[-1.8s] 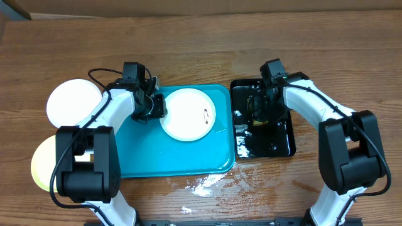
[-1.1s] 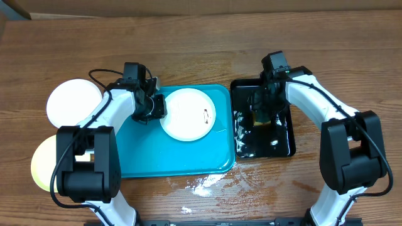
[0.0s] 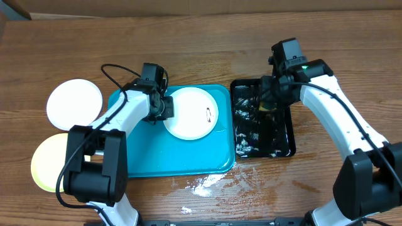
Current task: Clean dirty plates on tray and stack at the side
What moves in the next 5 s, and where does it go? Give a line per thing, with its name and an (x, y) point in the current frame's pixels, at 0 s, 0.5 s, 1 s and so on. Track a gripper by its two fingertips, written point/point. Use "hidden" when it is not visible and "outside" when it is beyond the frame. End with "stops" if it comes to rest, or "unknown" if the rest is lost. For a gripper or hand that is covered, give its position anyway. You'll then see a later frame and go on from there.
green and yellow sponge: (267, 100) (264, 95) (253, 94) (235, 95) (215, 97) (204, 99) (205, 103) (207, 106) (208, 108) (209, 108) (209, 101)
robot's right gripper: (269, 97)/(269, 97) (266, 93)/(266, 93) (270, 88)/(270, 88) (231, 93)/(231, 93) (204, 88)/(204, 88) (207, 85)/(207, 85) (212, 97)/(212, 97) (214, 103)/(214, 103) (214, 108)/(214, 108) (212, 113)/(212, 113) (206, 116)/(206, 116)

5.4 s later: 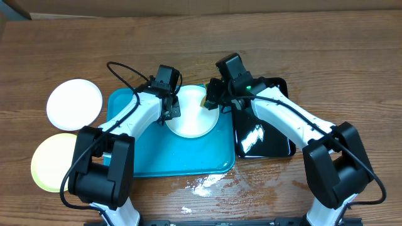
white plate with stain: (192, 111) (192, 111) (191, 109) (187, 104) (188, 100) (198, 94) (202, 92) (177, 94) (132, 95) (88, 95) (71, 98)
green and yellow sponge: (209, 96) (246, 107) (261, 111) stops
robot's left gripper: (164, 112)/(164, 112) (163, 113)/(164, 113) (163, 113)/(163, 113) (156, 101)/(157, 101) (156, 96)/(156, 96) (176, 90)/(176, 91) (180, 89)/(180, 89) (164, 92)/(164, 92) (45, 115)/(45, 115) (52, 120)/(52, 120) (59, 118)/(59, 118)
robot's right gripper: (211, 96)/(211, 96) (252, 104)/(253, 104) (254, 113)/(269, 113) (256, 117)/(278, 117) (261, 116)/(288, 118) stops

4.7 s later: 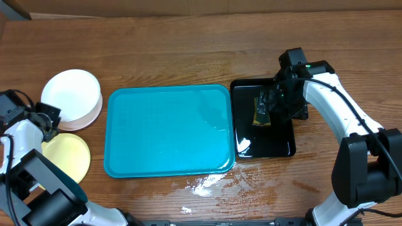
white plate with stain: (70, 95) (72, 99) (73, 103) (73, 104) (73, 104) (73, 104) (73, 104) (73, 104) (73, 104) (73, 104) hidden
yellow plate: (61, 162) (61, 162) (61, 162) (61, 162) (61, 162) (61, 162) (51, 145) (41, 128) (31, 112) (57, 86) (71, 102)
robot's left gripper: (55, 118)/(55, 118) (58, 120)/(58, 120) (73, 137)/(80, 117) (71, 187)/(73, 173) (62, 195)/(62, 188) (61, 193)/(61, 192) (61, 201)/(61, 200) (31, 190)/(31, 190) (20, 144)/(20, 144) (43, 114)/(43, 114) (60, 126)/(60, 126)

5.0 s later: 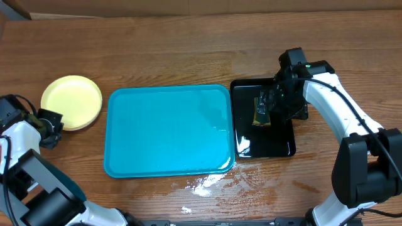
robot's left gripper: (60, 126)/(60, 126) (60, 137)/(66, 117) (58, 102)/(71, 77) (64, 99)/(77, 74) stops
robot's right gripper: (260, 115)/(289, 117) (260, 115)/(289, 117) (260, 115)/(289, 117) (260, 115)/(289, 117) (281, 74)/(317, 75) (367, 112)/outside (331, 117)/(369, 120) (312, 122)/(344, 127) (309, 125)/(340, 130) stops

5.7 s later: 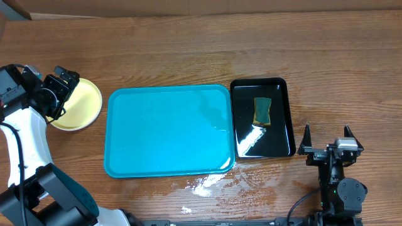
robot's left gripper: (64, 99)/(77, 74) (62, 89)/(80, 65) (89, 75)/(122, 64) (113, 129)/(142, 125) (97, 125)/(129, 123) (109, 134)/(142, 132) (109, 132)/(143, 133) (99, 137)/(133, 130) stops

